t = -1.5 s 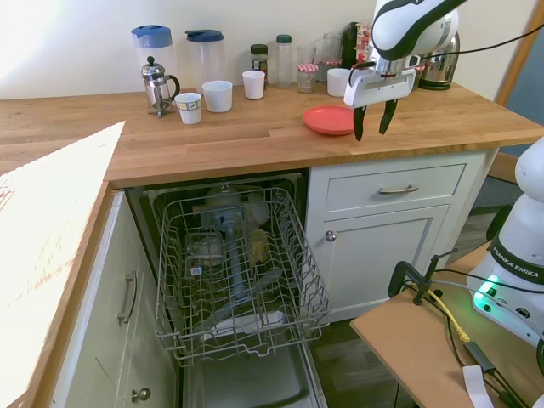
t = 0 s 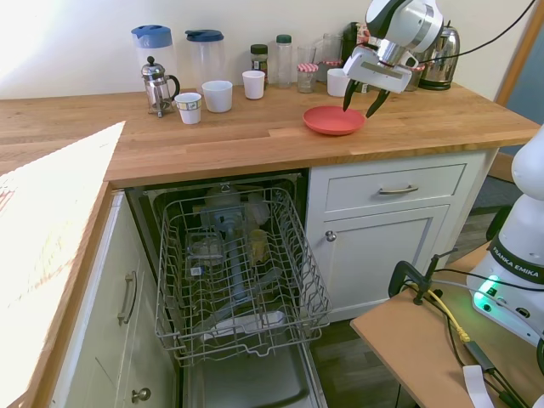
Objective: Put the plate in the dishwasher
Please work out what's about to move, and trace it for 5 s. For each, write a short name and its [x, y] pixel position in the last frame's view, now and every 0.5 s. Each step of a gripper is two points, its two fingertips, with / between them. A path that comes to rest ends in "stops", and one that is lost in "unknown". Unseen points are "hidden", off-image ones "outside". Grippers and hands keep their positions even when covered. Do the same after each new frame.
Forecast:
red plate: [334, 120] [331, 121] [326, 121] [321, 121] [322, 101] [265, 137] [216, 175] [221, 223] [226, 258] [223, 269] [228, 275]
gripper: [370, 115]/[348, 109] [365, 120]/[345, 115] [359, 123]/[348, 120] [350, 122]/[347, 121] [351, 94]/[351, 94] [285, 43]/[285, 43] [219, 148]/[219, 148] [196, 214]/[196, 214] [197, 231]/[197, 231] [197, 248]/[197, 248] [202, 240]/[202, 240]

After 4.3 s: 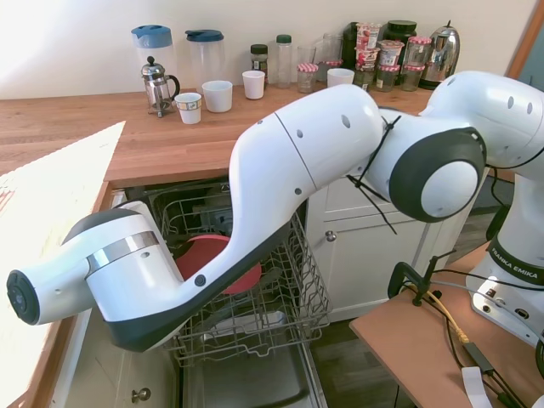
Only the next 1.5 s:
red plate: [217, 264] [230, 274] [225, 276] [217, 278]
gripper: [188, 238]/[188, 238] [201, 247]/[201, 247] [204, 239]/[204, 241] [206, 230]/[210, 245]

